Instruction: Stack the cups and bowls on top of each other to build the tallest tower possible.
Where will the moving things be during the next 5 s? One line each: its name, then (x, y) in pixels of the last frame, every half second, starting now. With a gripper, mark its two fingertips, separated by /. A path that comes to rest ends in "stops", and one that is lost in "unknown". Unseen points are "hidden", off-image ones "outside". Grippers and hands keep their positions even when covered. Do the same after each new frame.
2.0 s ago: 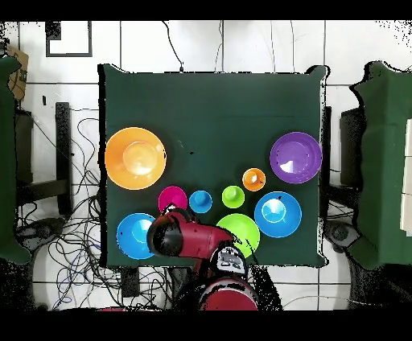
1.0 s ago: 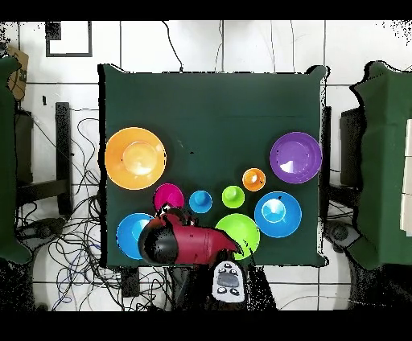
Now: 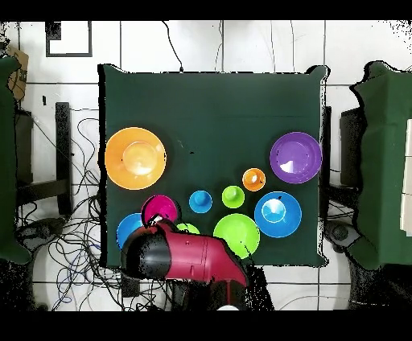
small pink bowl: (160, 213) (170, 182) (186, 159) (198, 152) (203, 149) (202, 144) (205, 140) (204, 138) (204, 137) (206, 139) (208, 140)
gripper: (175, 223)/(175, 223) (184, 193)/(184, 193) (200, 171)/(200, 171) (214, 162)/(214, 162) (216, 158)/(216, 158) (218, 149)/(218, 149) (220, 144)/(220, 144) (219, 143)/(219, 143) (216, 142)/(221, 145) (211, 146)/(221, 152) (207, 153)/(217, 160)

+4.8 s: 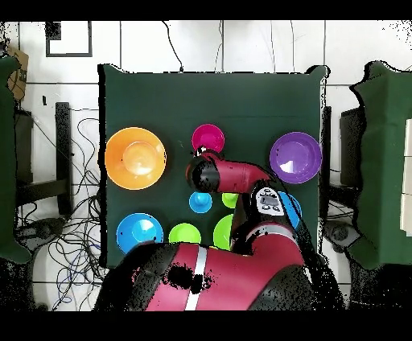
gripper: (210, 149)/(219, 155) (203, 157)/(213, 164) (191, 162)/(201, 169) (161, 177)/(173, 183) (155, 188)/(166, 193) (159, 188)/(170, 193) (157, 186)/(164, 196) (153, 196)/(160, 206) (143, 198)/(151, 208) (137, 196)/(145, 206) (145, 193)/(152, 203)

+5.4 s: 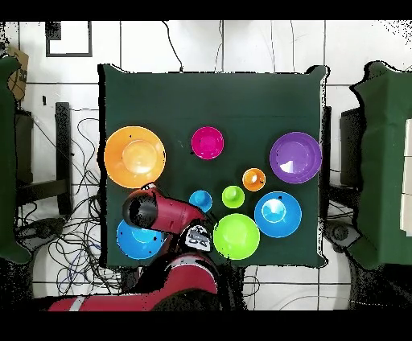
gripper: (159, 189)/(166, 199) (163, 192)/(169, 202) (154, 191)/(161, 201) (150, 190)/(157, 201) (149, 169)/(157, 179) (147, 155)/(154, 165) (153, 159)/(160, 169) (157, 163)/(164, 173) (158, 166)/(165, 177) (158, 168)/(165, 178) (161, 168)/(168, 178)

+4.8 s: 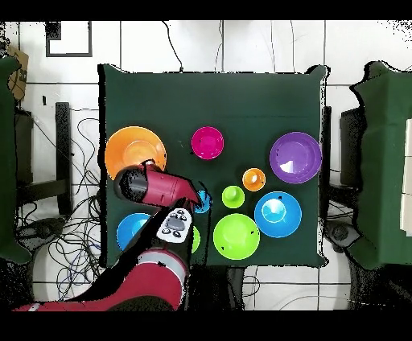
large orange bowl: (135, 157) (136, 156) (139, 158) (141, 161) (140, 152) (139, 152) (138, 156) (136, 161) (144, 157) (151, 155) (152, 155)
gripper: (161, 167)/(168, 177) (160, 168)/(166, 178) (158, 172)/(166, 180) (157, 172)/(168, 176) (153, 170)/(164, 174) (147, 171)/(159, 175) (149, 175)/(160, 179) (146, 178)/(155, 185) (140, 176)/(147, 185) (155, 173)/(162, 183) (170, 174)/(175, 183)

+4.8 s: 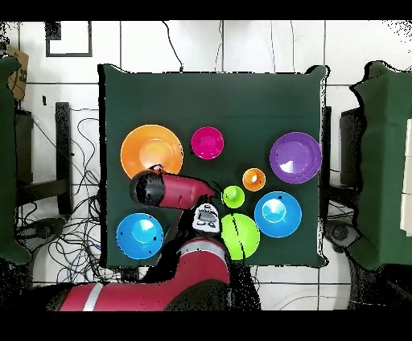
small pink bowl: (207, 142) (207, 142) (207, 142) (207, 142) (207, 142) (207, 142) (207, 142) (207, 142) (209, 141) (211, 138) (213, 136)
large orange bowl: (151, 155) (152, 156) (153, 156) (151, 156) (151, 156) (159, 156) (159, 157) (169, 159) (181, 164) (186, 161) (188, 156)
gripper: (166, 173)/(171, 183) (172, 176)/(173, 178) (172, 175)/(173, 177) (168, 176)/(169, 178) (167, 177)/(167, 177) (174, 179)/(174, 179) (174, 182)/(174, 182) (184, 183)/(184, 183) (203, 185)/(203, 185) (207, 185)/(207, 185) (205, 179)/(205, 179)

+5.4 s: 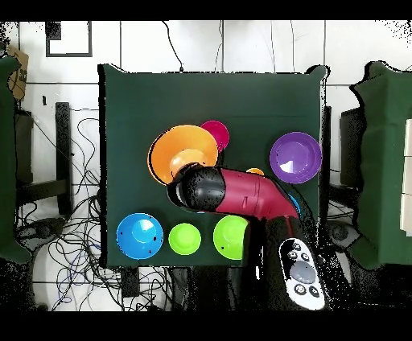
large orange bowl: (183, 156) (185, 152) (193, 146) (209, 144) (213, 139) (211, 121) (208, 111) (203, 122) (195, 148) (194, 155) (195, 154)
gripper: (200, 181)/(200, 181) (202, 172)/(202, 172) (213, 167)/(213, 167) (225, 167)/(225, 167) (232, 161)/(232, 161) (228, 140)/(228, 140) (219, 134)/(219, 134) (216, 148)/(216, 148) (212, 171)/(212, 171) (211, 176)/(211, 176) (215, 169)/(215, 169)

